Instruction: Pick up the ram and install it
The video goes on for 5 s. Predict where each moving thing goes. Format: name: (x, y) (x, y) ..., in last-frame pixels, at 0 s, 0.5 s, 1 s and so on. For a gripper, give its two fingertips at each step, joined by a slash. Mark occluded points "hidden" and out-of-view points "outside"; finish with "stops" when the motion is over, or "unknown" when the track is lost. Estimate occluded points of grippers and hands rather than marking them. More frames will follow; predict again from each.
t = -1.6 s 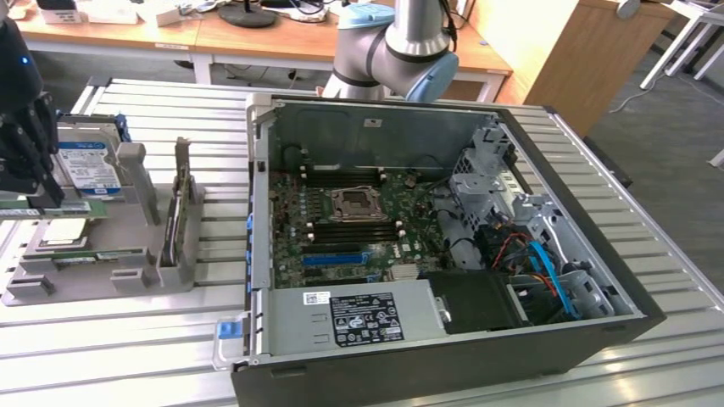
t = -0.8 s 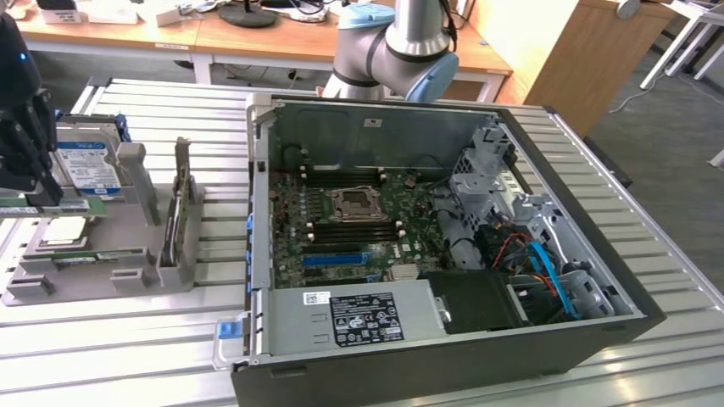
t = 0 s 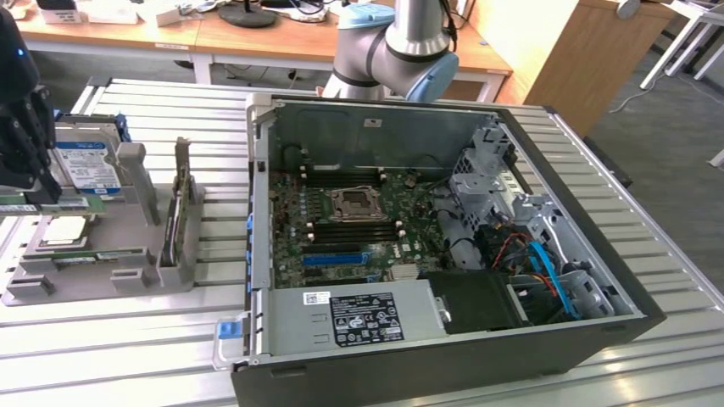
green RAM stick: (38, 205) (38, 203) (37, 202) (37, 201) (36, 199) (36, 198) (35, 197) (35, 195) (34, 194) (33, 191) (32, 187)
black robot gripper: (43, 203)/(46, 197) (42, 202)/(46, 196) (41, 201)/(45, 195) (41, 200)/(44, 193) (40, 199)/(43, 192) (39, 198)/(42, 191) (38, 197)/(42, 190) (37, 195)/(41, 189) (37, 194)/(40, 187) (35, 191)/(38, 184) (32, 185)/(35, 179)

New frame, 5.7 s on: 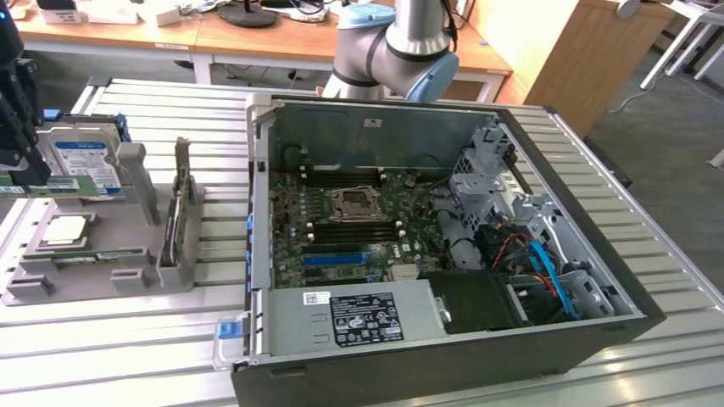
green RAM stick: (32, 187) (30, 181) (27, 173) (25, 163) (22, 155) (21, 149) (19, 144) (18, 139) (18, 135) (17, 131) (16, 127)
black robot gripper: (32, 185)/(35, 179) (28, 179)/(32, 172) (23, 171)/(27, 164) (17, 159)/(20, 153) (13, 151)/(16, 145) (10, 145)/(13, 138) (7, 140)/(10, 133) (5, 136)/(8, 129) (3, 131)/(6, 124) (2, 127)/(4, 120) (0, 122)/(2, 115)

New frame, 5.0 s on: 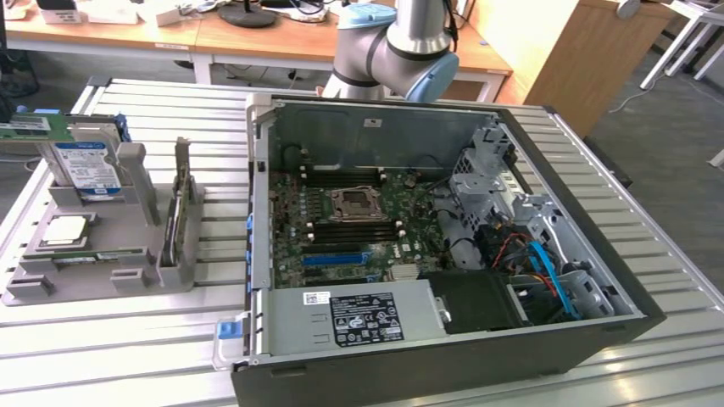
green RAM stick: (16, 127) (16, 126) (17, 125) (18, 124) (20, 123) (23, 123) (27, 123) (30, 123) (32, 123) stops
black robot gripper: (0, 122)/(2, 115) (1, 121)/(4, 114) (2, 120)/(5, 113) (3, 119)/(6, 112) (7, 119)/(10, 112) (16, 119)/(19, 112) (25, 119)/(28, 112) (30, 119)/(33, 112) (35, 119)/(38, 112) (40, 119)/(43, 112) (45, 119)/(48, 112)

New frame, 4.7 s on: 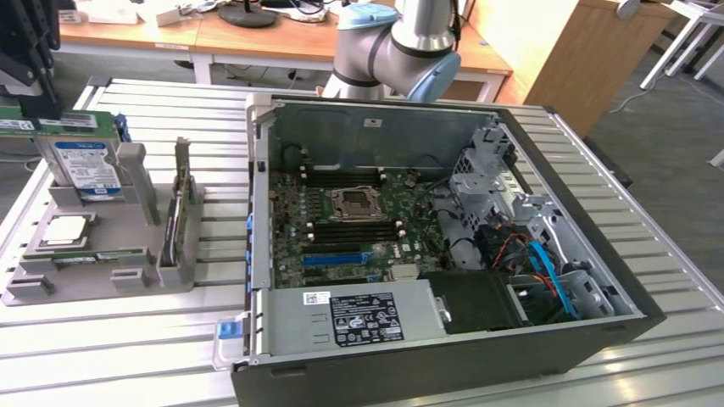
green RAM stick: (36, 122) (39, 122) (41, 122) (43, 121) (46, 121) (48, 120) (50, 120) (58, 120) (67, 120) (76, 120) (85, 120)
black robot gripper: (42, 119)/(45, 112) (46, 119)/(50, 112) (51, 119)/(54, 112) (54, 118)/(57, 111) (58, 118)/(61, 111) (61, 117)/(64, 110) (65, 116)/(68, 110) (78, 117)/(81, 110) (92, 117)/(94, 111) (104, 118)/(106, 111) (114, 118)/(116, 111)

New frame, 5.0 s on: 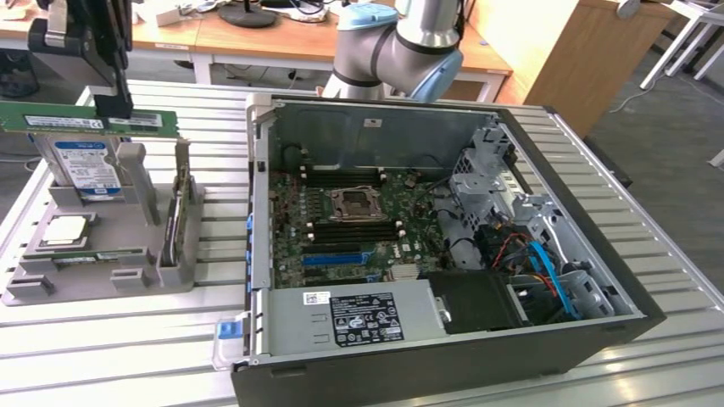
green RAM stick: (85, 120) (92, 120) (98, 120) (104, 121) (120, 121) (135, 122) (143, 122) (149, 122) (152, 123) (157, 124) (167, 124)
black robot gripper: (114, 118)/(116, 111) (122, 118)/(124, 112) (128, 119)/(130, 112) (134, 119)/(136, 112) (149, 119)/(152, 112) (164, 120)/(166, 113) (173, 121)/(174, 114) (178, 121)/(179, 114) (181, 121)/(182, 115) (185, 122)/(187, 115) (195, 122)/(197, 115)

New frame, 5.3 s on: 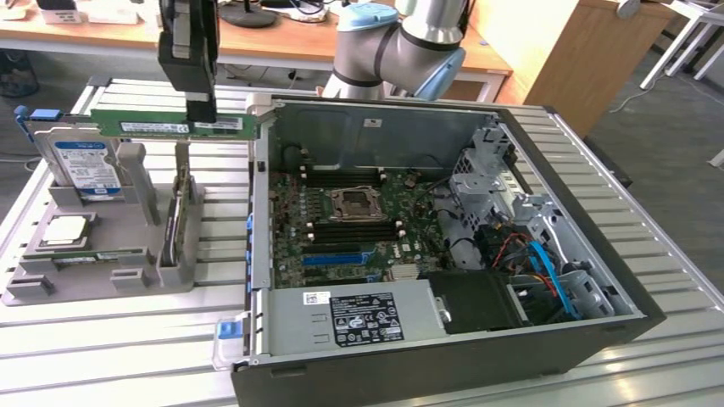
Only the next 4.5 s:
green RAM stick: (173, 124) (187, 125) (200, 125) (212, 126) (222, 127) (231, 127) (239, 127) (248, 128) (257, 128) (267, 128)
black robot gripper: (201, 122)/(203, 115) (215, 122)/(216, 116) (228, 123)/(228, 116) (238, 124)/(239, 117) (248, 124)/(249, 118) (257, 125)/(258, 118) (266, 125)/(267, 118) (275, 125)/(275, 119) (284, 125)/(284, 119) (293, 125)/(294, 119)

